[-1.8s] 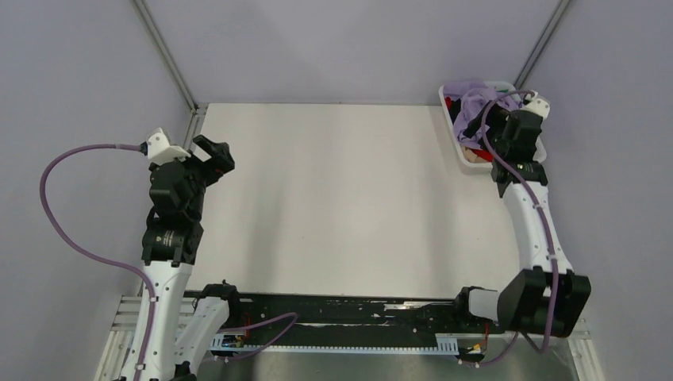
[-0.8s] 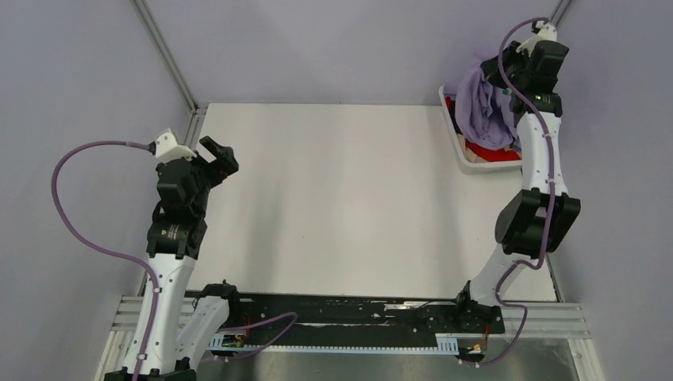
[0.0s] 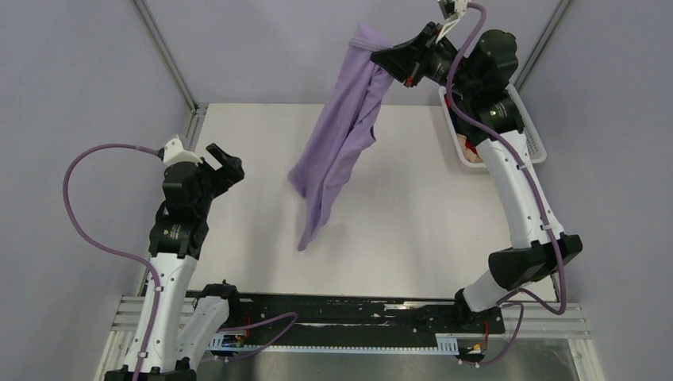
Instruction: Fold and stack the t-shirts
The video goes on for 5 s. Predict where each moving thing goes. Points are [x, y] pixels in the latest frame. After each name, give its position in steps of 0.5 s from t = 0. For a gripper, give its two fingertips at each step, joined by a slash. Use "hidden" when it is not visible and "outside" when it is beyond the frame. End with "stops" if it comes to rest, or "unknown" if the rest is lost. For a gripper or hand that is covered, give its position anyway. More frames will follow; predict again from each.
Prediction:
purple t-shirt: [339, 135] [342, 204] [347, 212] [347, 212] [349, 210] [352, 208] [354, 182] [358, 176] [370, 192] [383, 208] [384, 208]
robot's left gripper: [211, 174]/[237, 158] [230, 186]/[255, 171] [261, 227]/[285, 215] [279, 244]/[290, 238] [286, 233]/[286, 233] [287, 213]/[287, 213] [249, 134]/[249, 134] [204, 127]/[204, 127] [231, 142]/[231, 142] [246, 164]/[268, 150] [283, 204]/[308, 198]
robot's right gripper: [376, 53]/[376, 53] [429, 163]/[447, 172] [436, 164]/[462, 179] [430, 174]/[456, 189] [426, 179]/[448, 192] [438, 179]/[439, 179] [457, 134]/[457, 134] [497, 122]/[498, 122] [465, 113]/[465, 114] [422, 126]/[449, 137] [427, 153]/[453, 166]

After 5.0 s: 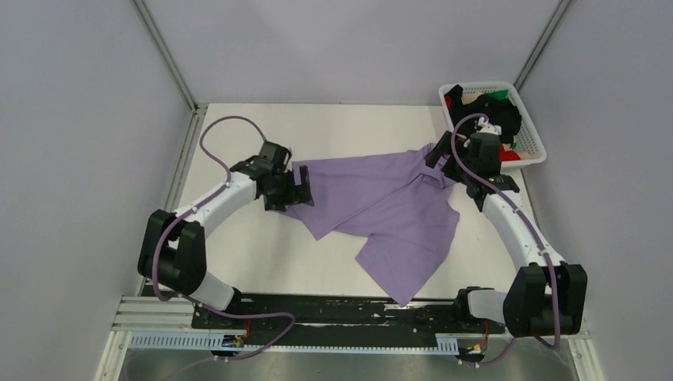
purple t-shirt: [384, 208] [384, 208] [384, 208] [384, 208] [383, 207] [377, 201] [373, 196] stops
robot's left gripper: [285, 208]/[311, 202] [305, 240]/[325, 241] [319, 234]/[326, 235] [324, 231]/[324, 231] [334, 183]/[334, 183] [323, 132]/[323, 132] [322, 101]/[328, 101] [294, 125]/[321, 124] [297, 202]/[322, 204] [262, 197]/[288, 193] [224, 194]/[248, 181]
robot's right gripper: [426, 157]/[453, 170] [424, 182]/[450, 195] [426, 185]/[452, 198] [427, 187]/[454, 201] [430, 186]/[457, 200] [430, 187]/[457, 201] [430, 187]/[457, 201] [426, 188]/[451, 201] [407, 205]/[432, 218] [412, 206]/[436, 221] [418, 204]/[441, 220]

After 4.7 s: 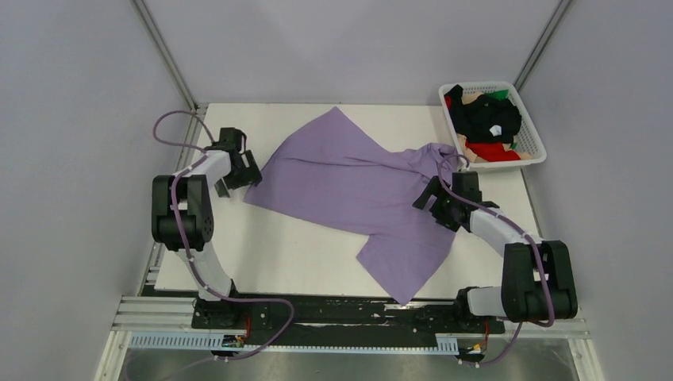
purple t-shirt: [368, 196] [370, 193] [371, 189] [371, 189] [371, 189] [372, 189] [368, 195] [366, 196] [365, 197] [363, 194] [365, 177]
robot's left gripper: [231, 195]/[256, 184] [232, 208]/[256, 194] [242, 228]/[265, 212] [254, 210]/[266, 202] [263, 208]/[272, 203] [269, 210]/[269, 210] [267, 223]/[267, 223] [264, 230]/[264, 230] [263, 229]/[263, 229] [264, 228]/[264, 228] [265, 183]/[265, 183]
robot's right gripper: [415, 204]/[438, 220] [428, 199]/[450, 217] [429, 179]/[450, 196] [434, 186]/[457, 204] [439, 182]/[463, 201] [442, 186]/[466, 204] [441, 208]/[466, 228] [416, 272]/[439, 287] [420, 280]/[436, 292] [421, 259]/[421, 259] [445, 186]/[446, 186]

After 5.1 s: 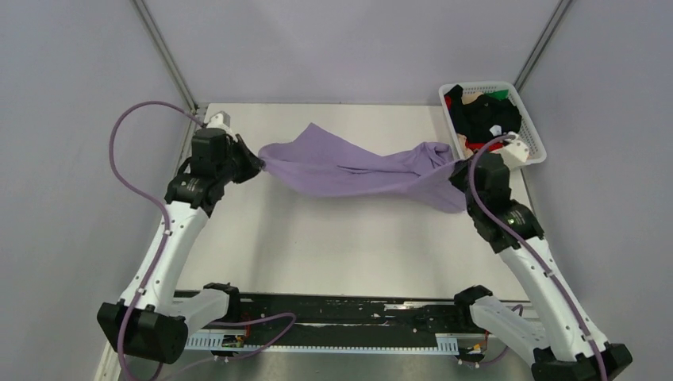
purple t-shirt: [366, 172] [384, 150] [382, 191] [366, 221] [332, 226] [334, 215] stops
robot's left gripper: [263, 163]/[263, 163] [223, 96]/[223, 96] [147, 113]/[147, 113] [166, 110]/[166, 110] [228, 151]/[228, 151] [241, 144]/[241, 144] [227, 129]/[246, 113] [241, 155]/[261, 137] [255, 175]/[276, 160] [255, 176]/[276, 161] [256, 181]/[277, 167]
robot's right gripper: [459, 165]/[460, 165] [558, 91]/[559, 92] [640, 81]/[642, 80] [558, 63]/[560, 63] [430, 115]/[431, 115] [418, 117]/[419, 117] [402, 100]/[423, 107] [381, 120]/[403, 127] [373, 138]/[394, 147] [367, 132]/[387, 143] [348, 106]/[363, 118]

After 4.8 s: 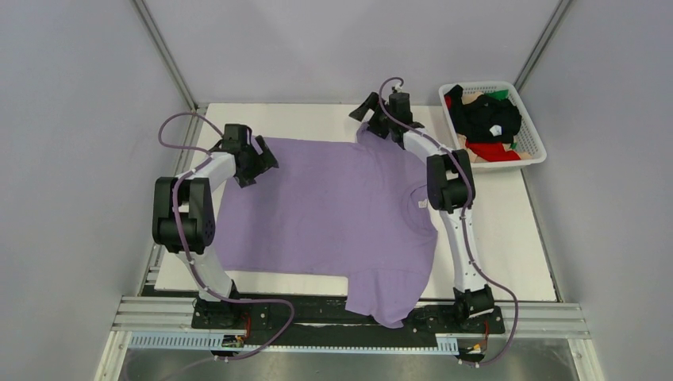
purple t-shirt: [334, 213] [334, 212] [334, 212] [334, 212] [340, 191] stops
robot's left gripper: [256, 180]/[277, 166] [255, 180]/[276, 166] [250, 182]/[273, 169] [257, 188]/[279, 175] [258, 171]/[279, 157] [243, 175]/[267, 161] [229, 251]/[252, 231] [236, 265]/[252, 241] [237, 242]/[243, 231] [239, 236]/[239, 236] [230, 237]/[230, 237]
robot's right gripper: [352, 115]/[369, 127] [349, 102]/[367, 111] [380, 148]/[405, 157] [392, 170]/[418, 180] [395, 141]/[418, 153] [404, 146]/[429, 158] [425, 159]/[451, 174] [425, 156]/[450, 171] [427, 156]/[453, 172] [430, 157]/[456, 173] [401, 198]/[428, 205]

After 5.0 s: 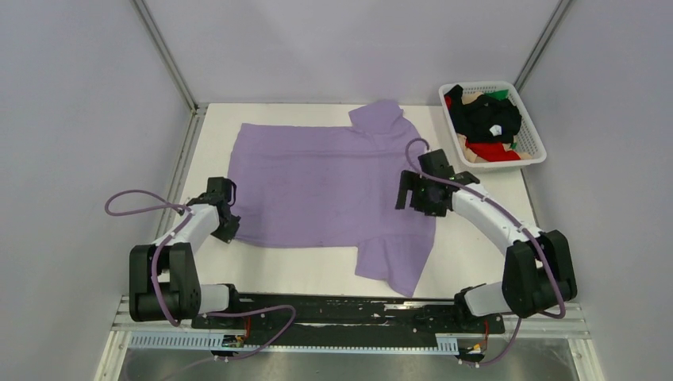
purple t-shirt: [338, 192] [338, 192] [338, 192] [338, 196] [338, 200] [338, 195] [338, 185] [338, 179] stops
robot's left gripper: [231, 236]/[231, 236] [236, 235]/[236, 235] [236, 235]/[236, 235] [235, 239]/[235, 239] [233, 249]/[233, 249] [236, 233]/[236, 233] [236, 213]/[236, 213] [235, 202]/[235, 202] [236, 199]/[236, 198] [215, 180]/[231, 158] [231, 199]/[249, 177]
robot's right gripper: [398, 207]/[425, 212] [390, 270]/[406, 270] [387, 280]/[400, 279] [394, 288]/[395, 288] [394, 293]/[395, 293] [389, 245]/[390, 245] [391, 210]/[392, 210] [397, 189]/[398, 189] [396, 177]/[397, 177] [390, 141]/[417, 144] [375, 185]/[401, 189]

